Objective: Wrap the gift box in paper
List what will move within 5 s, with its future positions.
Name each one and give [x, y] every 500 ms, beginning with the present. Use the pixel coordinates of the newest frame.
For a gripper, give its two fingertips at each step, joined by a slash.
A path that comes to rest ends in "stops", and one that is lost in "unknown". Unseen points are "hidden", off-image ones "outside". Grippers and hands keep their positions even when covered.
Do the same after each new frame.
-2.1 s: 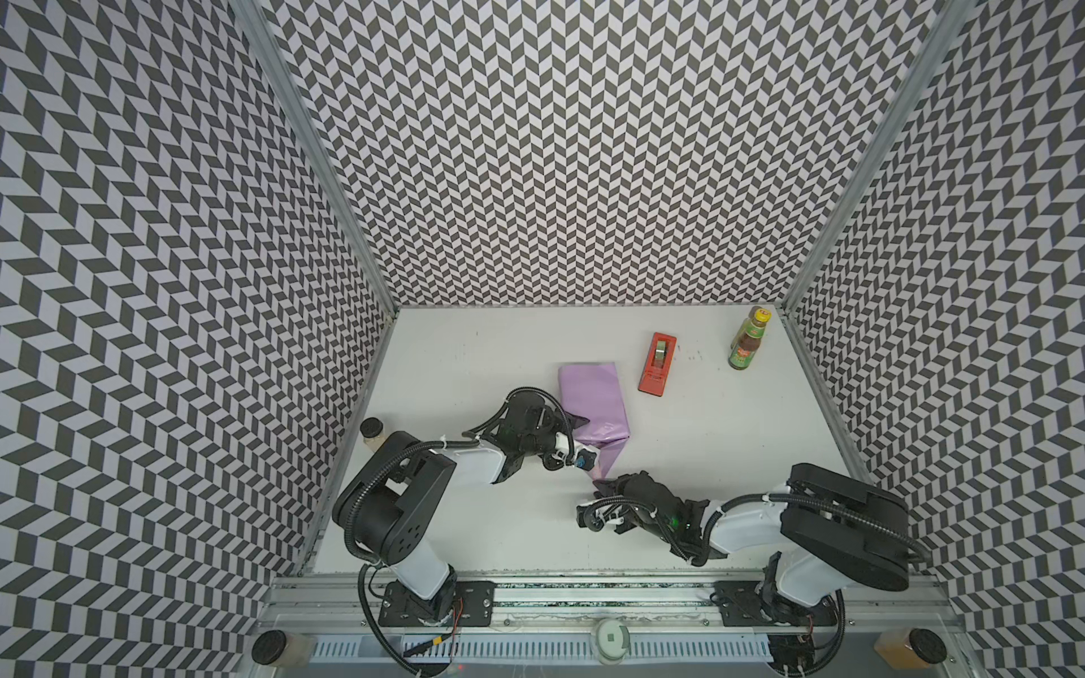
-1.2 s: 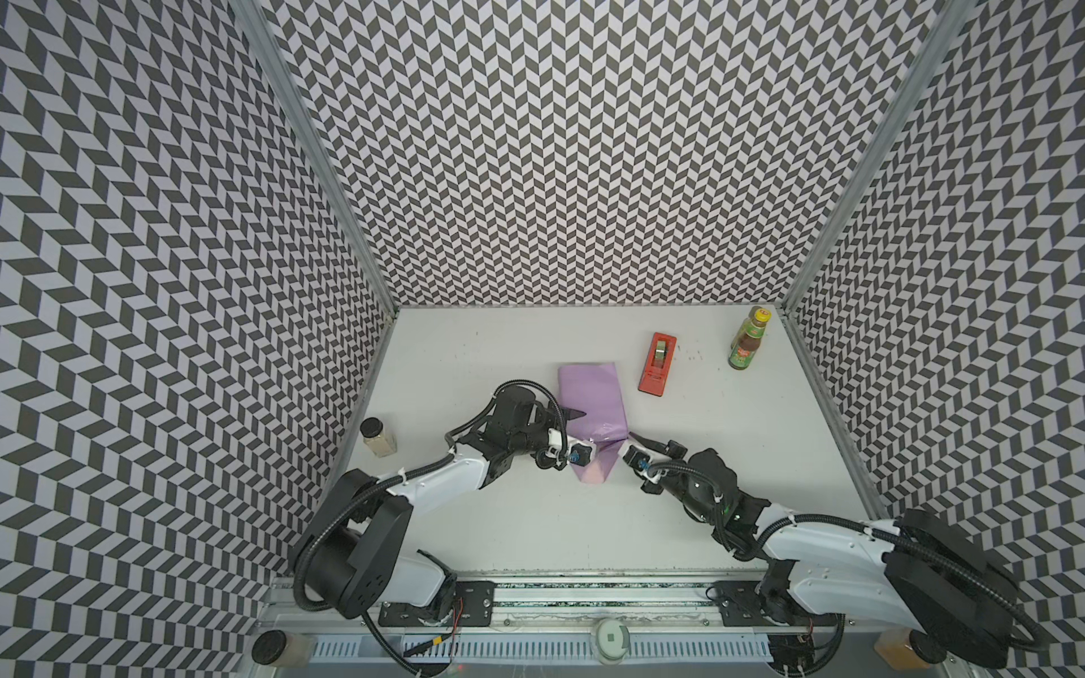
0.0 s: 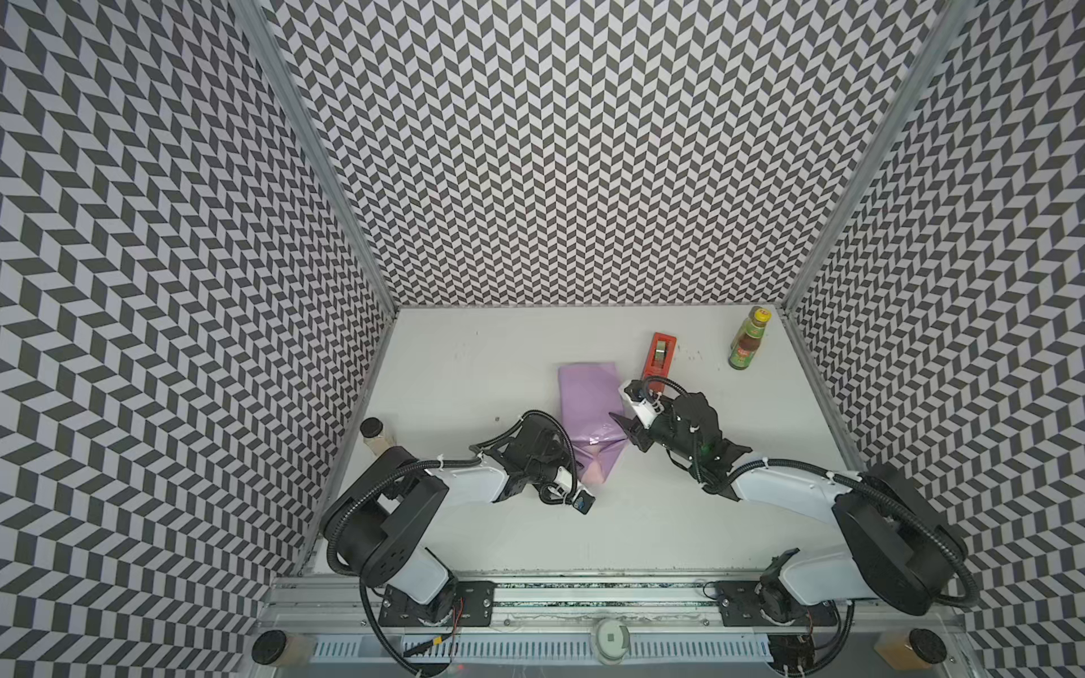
robot's left gripper: [582, 467]/[576, 476] [579, 469]/[578, 471] [583, 459]/[582, 460] [582, 445]/[582, 446] [582, 448]/[582, 449] [581, 448]/[581, 449] [581, 447]/[581, 449] [583, 429]/[581, 448] [577, 447]/[570, 464] [580, 458]/[573, 469] [579, 464]/[578, 464]
robot's right gripper: [611, 413]/[626, 395] [612, 413]/[628, 395] [618, 418]/[636, 398] [621, 434]/[637, 407] [610, 475]/[622, 432] [605, 466]/[612, 426] [606, 445]/[612, 421] [607, 439]/[611, 422] [607, 437]/[614, 413] stops

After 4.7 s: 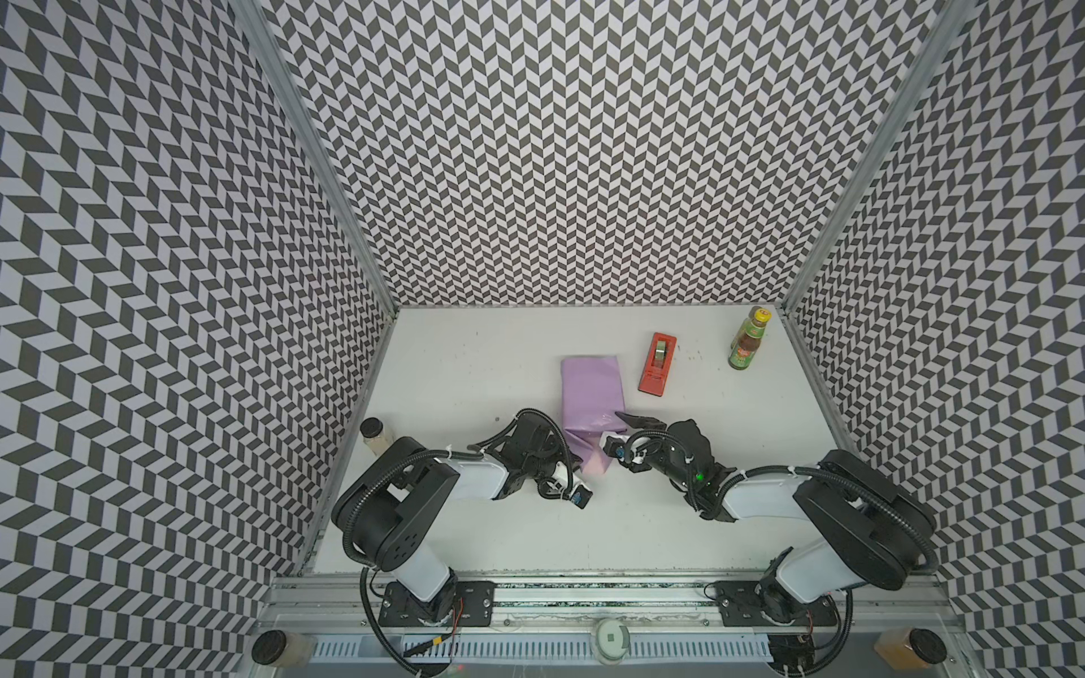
robot's left gripper: [580, 460]/[577, 465] [578, 461]/[578, 461] [580, 444]/[580, 445] [580, 445]/[580, 446] [580, 445]/[580, 446] [582, 435]/[579, 449] [582, 418]/[578, 448] [583, 412]/[581, 445] [584, 408]/[583, 441] stops
robot's right gripper: [609, 438]/[617, 413] [611, 443]/[619, 416] [608, 457]/[614, 430] [605, 465]/[607, 448] [604, 454]/[604, 450] [604, 446]/[605, 444] [605, 445]/[605, 443] [606, 443]/[606, 441] stops

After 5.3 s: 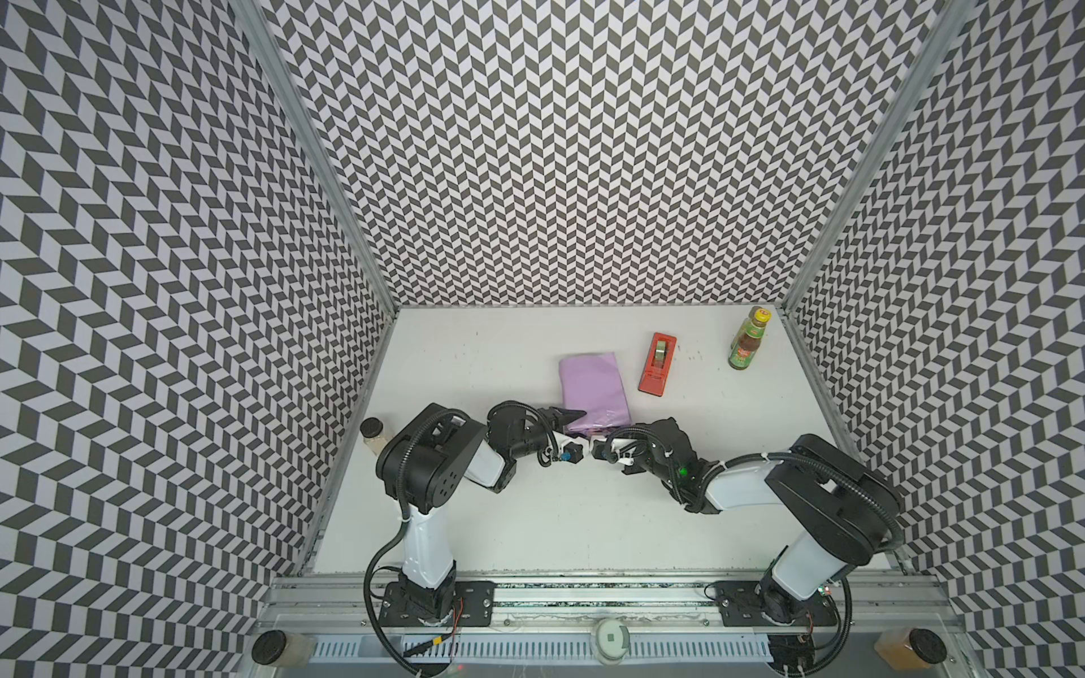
robot's right gripper: [606, 437]/[608, 428] [611, 428]/[619, 410] [617, 422]/[628, 400] [648, 374]/[669, 359] [663, 358]/[677, 362] [654, 366]/[662, 371] [656, 366]/[656, 367] [655, 364]/[655, 365] [651, 386]/[651, 387] stops

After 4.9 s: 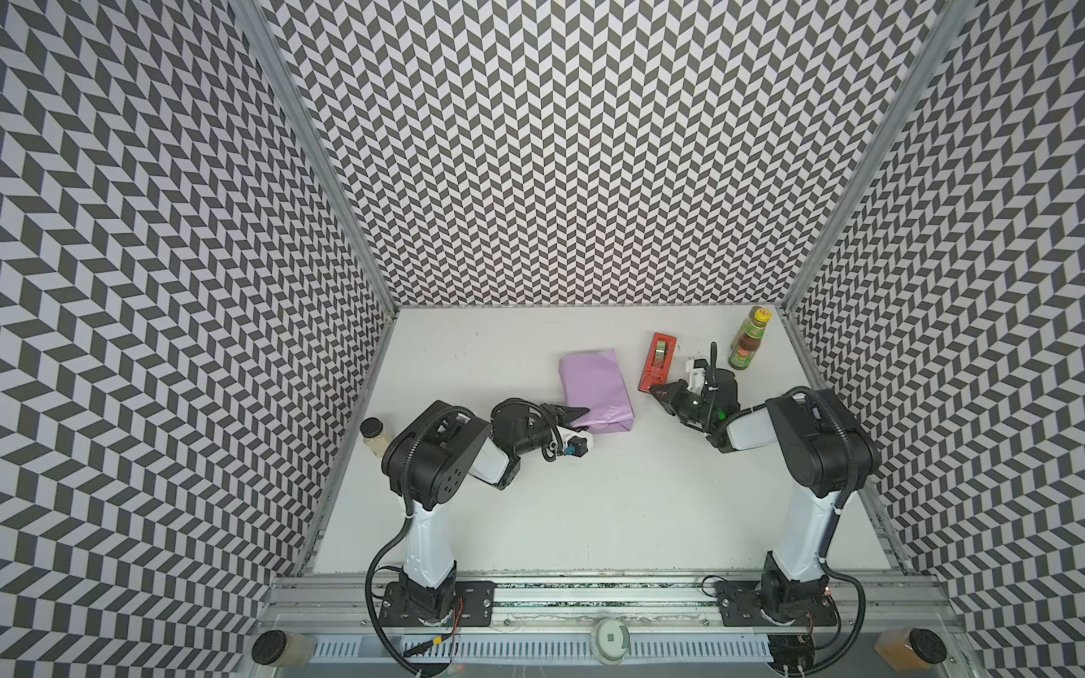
robot's right gripper: [653, 388]/[654, 389] [665, 397]/[666, 398] [658, 389]/[659, 390] [609, 430]/[609, 429] [605, 424]/[605, 423] [604, 421]/[605, 420] [602, 421]/[603, 419] [602, 419]/[603, 417] [601, 418]/[602, 416] [601, 419]/[605, 412] [601, 414]/[610, 403]

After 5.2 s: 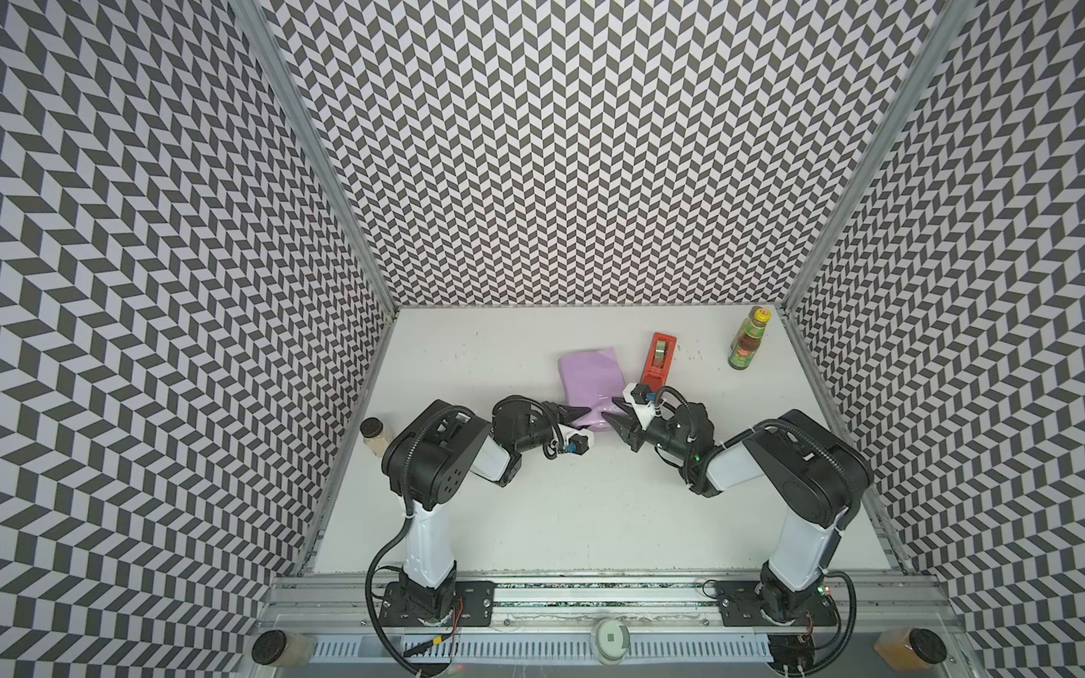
robot's right gripper: [602, 413]/[612, 400] [610, 407]/[622, 395] [606, 432]/[609, 430] [600, 427]/[602, 425] [604, 434]/[606, 432] [602, 429]/[604, 427] [603, 424]/[605, 423] [605, 426]/[607, 425] [604, 417]/[606, 416] [611, 420]/[614, 418] [603, 401]/[606, 399]

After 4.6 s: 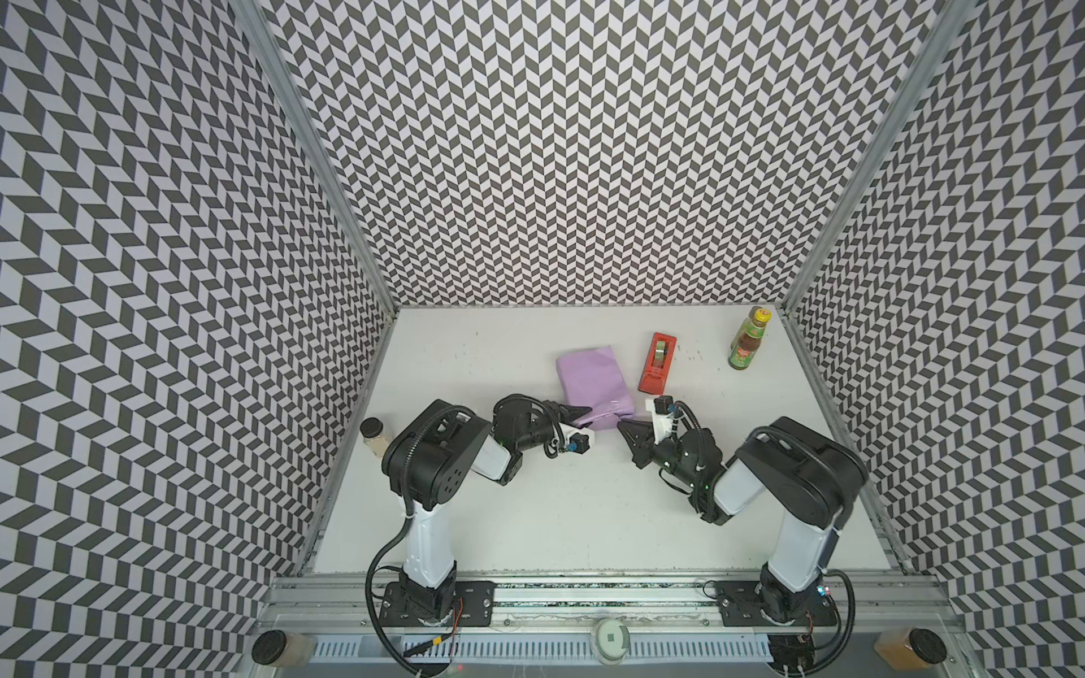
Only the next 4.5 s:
robot's left gripper: [591, 410]/[592, 421] [591, 410]/[592, 421] [591, 410]/[592, 421] [593, 397]/[595, 426] [580, 369]/[599, 395] [556, 386]/[579, 378] [565, 383]/[584, 373] [564, 371]/[583, 364] [566, 390]/[586, 388] [566, 401]/[586, 401]
robot's right gripper: [617, 424]/[621, 422] [598, 395]/[600, 394] [591, 402]/[593, 401] [628, 371]/[636, 368] [612, 368]/[636, 363] [594, 373]/[618, 370] [591, 371]/[611, 371] [595, 358]/[613, 354] [606, 402]/[623, 393] [613, 389]/[639, 379]

